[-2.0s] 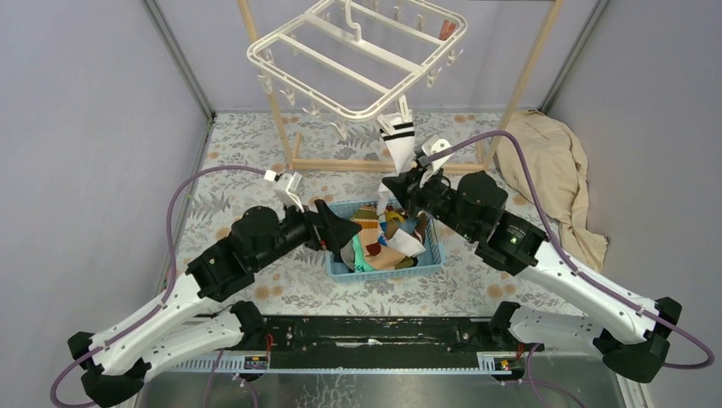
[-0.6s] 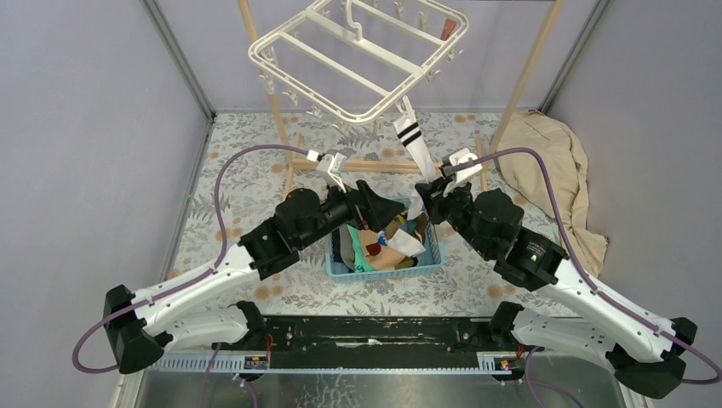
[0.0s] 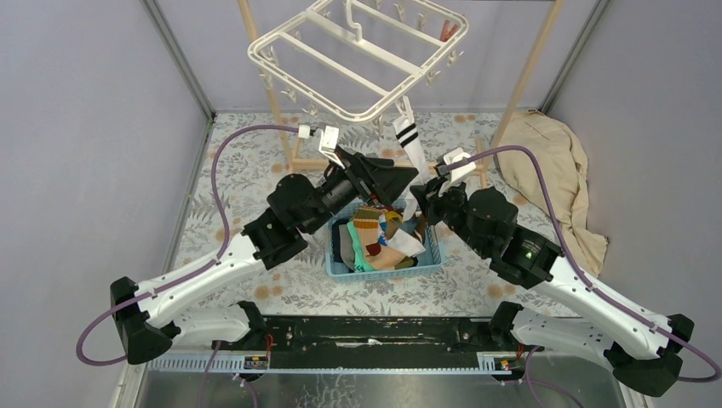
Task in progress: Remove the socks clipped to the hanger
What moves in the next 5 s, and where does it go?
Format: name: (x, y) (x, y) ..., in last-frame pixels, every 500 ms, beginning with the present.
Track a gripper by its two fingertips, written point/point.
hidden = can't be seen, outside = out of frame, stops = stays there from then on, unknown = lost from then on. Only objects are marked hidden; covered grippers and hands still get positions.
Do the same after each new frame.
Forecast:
white sock with black stripes: (414, 157) (413, 157) (418, 161) (413, 163) (414, 156) (406, 149) (403, 149) (411, 152) (404, 147) stops
robot's left gripper: (395, 161)/(416, 167) (404, 147)/(429, 152) (416, 122)/(435, 123) (401, 136)/(428, 138) (382, 160)/(404, 170) (381, 189)/(402, 201) (389, 190)/(408, 200) (397, 184)/(397, 184) (394, 180)/(394, 180) stops
robot's right gripper: (412, 186)/(413, 186) (412, 186)/(413, 185) (412, 187)/(412, 186) (417, 187)/(417, 187) (413, 181)/(414, 181) (405, 169)/(405, 169) (395, 174)/(395, 174) (401, 182)/(409, 179) (430, 139)/(448, 136) (429, 113)/(450, 112) (419, 109)/(456, 107)

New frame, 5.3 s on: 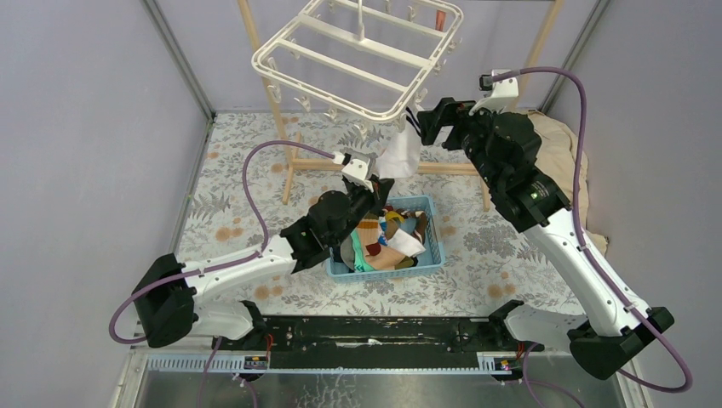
white sock with black stripes: (400, 150) (400, 151) (399, 150) (399, 149) (396, 148) (391, 148) (391, 155) (388, 178) (375, 199) (385, 218) (396, 241)
robot's left gripper: (393, 179)/(393, 179) (391, 179)/(391, 179) (391, 180)/(391, 180) (389, 179)/(389, 179) (387, 177)/(387, 177) (383, 178)/(383, 178) (382, 179)/(382, 179) (378, 183)/(378, 183) (378, 193)/(378, 193) (389, 211)/(389, 211) (385, 213)/(410, 226)
robot's right gripper: (421, 112)/(456, 110) (411, 110)/(438, 108) (405, 96)/(430, 93) (409, 84)/(425, 83) (412, 94)/(419, 93) (408, 97)/(427, 95) (409, 86)/(430, 84) (414, 84)/(417, 83) (399, 93)/(433, 89) (414, 161)/(445, 158) (408, 196)/(435, 192)

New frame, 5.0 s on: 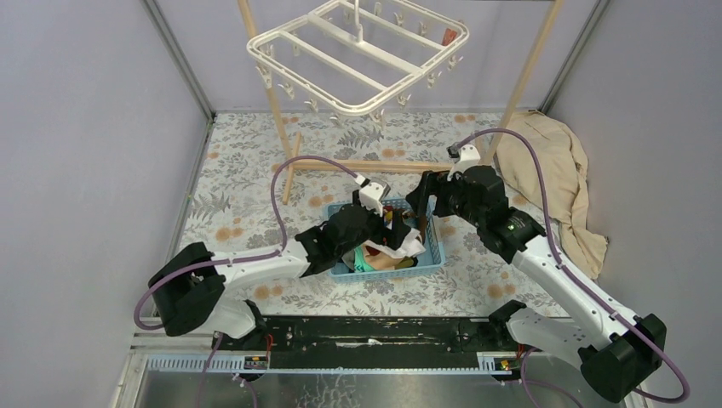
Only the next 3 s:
white sock with black stripes: (396, 241) (386, 240) (375, 235) (374, 231) stops
blue basket of socks: (385, 239) (385, 239) (384, 239) (377, 233) (371, 229) stops
robot's left gripper: (384, 213)/(410, 226) (362, 189)/(391, 201) (315, 213)/(345, 218) (305, 217)/(336, 220) (296, 207)/(328, 211) (271, 164)/(305, 162) (262, 163)/(291, 159)
robot's right gripper: (408, 196)/(435, 192) (385, 228)/(408, 220) (370, 247)/(393, 238) (358, 232)/(384, 226) (391, 223)/(422, 213) (442, 178)/(476, 179) (462, 174)/(495, 180)

